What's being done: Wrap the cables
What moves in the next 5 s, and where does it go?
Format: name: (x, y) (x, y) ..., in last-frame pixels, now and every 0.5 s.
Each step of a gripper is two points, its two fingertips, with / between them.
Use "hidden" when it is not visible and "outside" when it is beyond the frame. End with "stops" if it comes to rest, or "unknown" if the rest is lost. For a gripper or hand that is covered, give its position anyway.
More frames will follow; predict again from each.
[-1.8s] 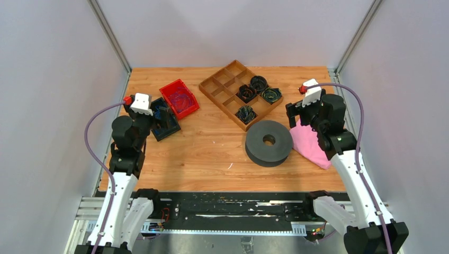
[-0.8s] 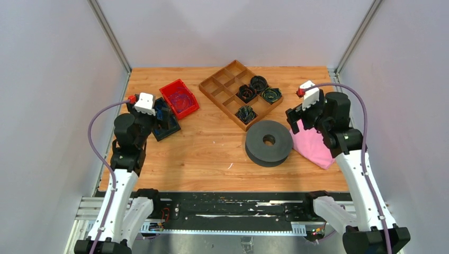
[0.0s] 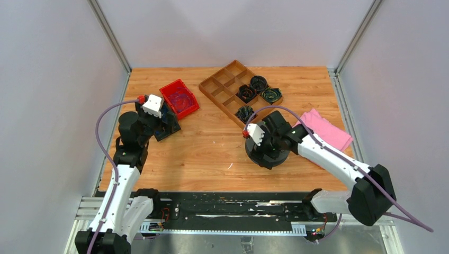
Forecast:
dark grey spool: (269, 143) (267, 144) (260, 147) (236, 150) (229, 150) stops
thin blue cable: (163, 120) (163, 120) (163, 120) (163, 120) (163, 120) (163, 120) (163, 120) (163, 120) (165, 118) (168, 110) (182, 117)
robot's left gripper: (155, 106)/(176, 114) (159, 106)/(179, 115) (160, 107)/(180, 116) (159, 108)/(179, 116) (153, 107)/(174, 114) (148, 113)/(169, 119) (151, 116)/(168, 122) (152, 119)/(164, 124) (155, 118)/(157, 118) (155, 100)/(155, 100) (167, 109)/(167, 109)
robot's right gripper: (260, 165)/(267, 147) (260, 164)/(267, 146) (255, 166)/(259, 150) (232, 173)/(232, 156) (229, 171)/(229, 152) (231, 163)/(233, 142) (250, 148)/(257, 130) (250, 151)/(257, 134) (251, 151)/(258, 134) (249, 150)/(257, 133) (235, 144)/(246, 129)

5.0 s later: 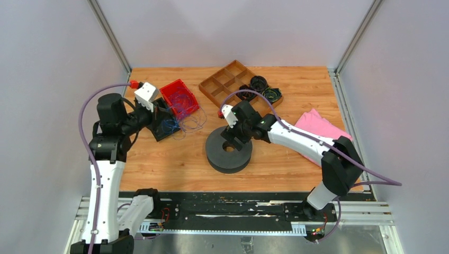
dark grey spool: (228, 149) (237, 150) (247, 151) stops
thin blue cable: (183, 119) (192, 129) (201, 139) (206, 140) (207, 140) (209, 136) (213, 123) (209, 136) (213, 128) (209, 132) (200, 134)
robot's left gripper: (168, 112)/(168, 112) (171, 126)/(171, 126) (189, 130)/(189, 130) (198, 129)/(198, 129) (199, 129)/(199, 129) (198, 129)/(198, 129) (190, 124)/(199, 134) (194, 119)/(202, 134) (208, 122)/(214, 137) (212, 126)/(212, 126) (163, 114)/(163, 114)
robot's right gripper: (234, 144)/(244, 130) (238, 144)/(248, 130) (247, 143)/(256, 127) (219, 139)/(222, 127) (210, 135)/(211, 128) (209, 129)/(210, 128) (217, 106)/(217, 105) (219, 104)/(219, 104) (219, 89)/(219, 89) (226, 89)/(227, 89) (234, 96)/(234, 96)

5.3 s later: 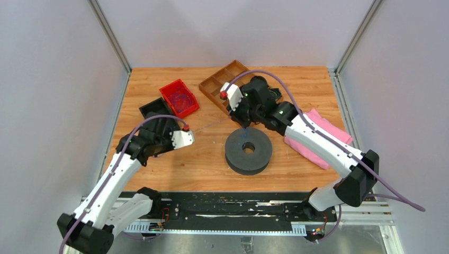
thin blue cable: (194, 133) (184, 148) (181, 152) (182, 152) (183, 152) (185, 151) (187, 152) (189, 152) (189, 152) (184, 151) (180, 154)
robot's left gripper: (162, 142)/(162, 143) (174, 139)/(177, 153) (198, 125)/(204, 142) (211, 132)/(211, 133) (206, 134)/(206, 134) (201, 135)/(201, 135) (204, 136)/(204, 136) (207, 135)/(207, 135) (208, 136)/(208, 136) (188, 132)/(188, 132) (170, 142)/(170, 142)
robot's right gripper: (233, 118)/(233, 118) (230, 125)/(230, 125) (219, 131)/(220, 130) (214, 136)/(214, 135) (218, 134)/(220, 128) (217, 132)/(222, 124) (229, 138)/(231, 130) (227, 140)/(229, 132) (223, 137)/(223, 135) (251, 110)/(251, 109) (262, 107)/(262, 107)

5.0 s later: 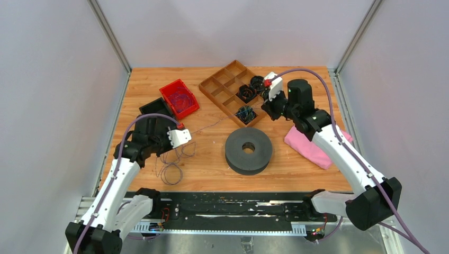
thin blue cable: (180, 154) (184, 152) (188, 150) (189, 150) (190, 150) (189, 149) (187, 149) stops
robot's left gripper: (170, 142)/(170, 142) (181, 140)/(184, 150) (206, 120)/(211, 136) (221, 122)/(224, 132) (225, 116)/(227, 122) (222, 120)/(222, 120) (188, 113)/(188, 113) (185, 114)/(185, 114) stops
robot's right gripper: (262, 106)/(263, 106) (245, 111)/(245, 110) (235, 110)/(235, 110) (233, 112)/(233, 112) (231, 116)/(231, 116) (231, 122)/(236, 114) (245, 156)/(249, 141) (242, 164)/(247, 148) (243, 168)/(247, 151) (244, 171)/(247, 155) (244, 173)/(247, 157)

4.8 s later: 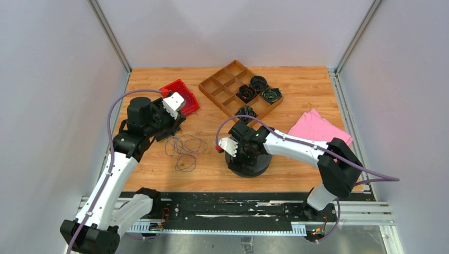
dark grey spool: (248, 153) (242, 152) (228, 147) (221, 142) (219, 140) (220, 140) (221, 139) (223, 139) stops
robot's right gripper: (244, 174)/(247, 158) (238, 171)/(241, 155) (221, 158)/(225, 147) (218, 146)/(221, 140) (216, 144)/(218, 141) (220, 141)/(221, 139) (221, 141)/(223, 139) (224, 141)/(226, 139) (226, 142)/(229, 140) (228, 141)/(231, 139) (229, 134)/(236, 130)

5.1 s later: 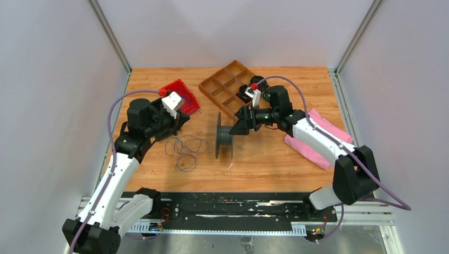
robot's left gripper: (190, 116)/(190, 116) (189, 116)/(189, 116) (191, 117)/(191, 117) (199, 117)/(199, 117) (209, 109)/(209, 109) (207, 115)/(207, 115) (209, 117)/(209, 117) (213, 121)/(213, 121) (217, 124)/(217, 124) stops

